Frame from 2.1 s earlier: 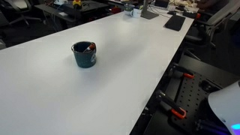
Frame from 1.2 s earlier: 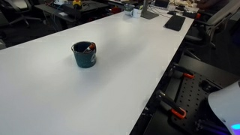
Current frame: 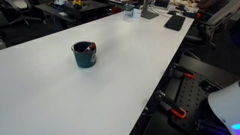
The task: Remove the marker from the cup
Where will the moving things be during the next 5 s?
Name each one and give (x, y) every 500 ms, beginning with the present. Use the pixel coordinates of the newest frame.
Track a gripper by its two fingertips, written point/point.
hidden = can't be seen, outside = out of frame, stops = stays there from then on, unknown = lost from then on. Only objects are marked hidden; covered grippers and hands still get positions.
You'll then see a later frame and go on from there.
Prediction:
gripper: outside outside outside outside outside outside outside outside outside (79, 4)/(100, 2) (83, 19)/(102, 15)

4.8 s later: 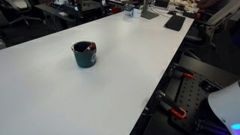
gripper: (82, 17)/(102, 13) (83, 20)/(103, 16) (76, 25)/(97, 20) (74, 30)/(94, 24) (78, 36)/(97, 30) (85, 49)/(103, 41) (88, 51)/(102, 44) (94, 50)/(98, 48) (95, 49)/(96, 48) (93, 47)/(94, 47) (88, 38)/(90, 37)

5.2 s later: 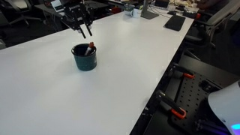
gripper: (86, 38)/(90, 37) (83, 40)/(94, 36) (82, 44)/(100, 36) (86, 45)/(99, 39) (83, 45)/(101, 37) (86, 46)/(103, 38) (92, 46)/(101, 42) (88, 46)/(103, 40) (85, 47)/(103, 39) (86, 49)/(101, 42) (89, 50)/(100, 45)

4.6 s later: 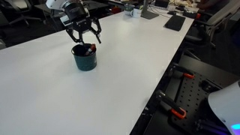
white marker with red cap: (87, 53) (87, 54) (87, 54) (87, 54) (87, 54) (87, 54) (86, 53) (88, 54) (87, 50) (79, 31) (79, 6)
gripper: (87, 50)/(100, 44) (89, 50)/(100, 45) (84, 50)/(101, 43) (82, 52)/(100, 44) (83, 53)/(98, 46) (84, 54)/(98, 48) (89, 53)/(94, 51) (89, 52)/(92, 51) (88, 52)/(91, 50) (76, 29)/(79, 27) outside

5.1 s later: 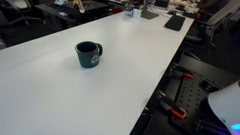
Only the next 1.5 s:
white marker with red cap: (79, 3) (99, 14) (109, 32) (116, 45)
gripper: outside (96, 10)/(99, 9) (109, 32)/(112, 32) (115, 48)/(118, 47)

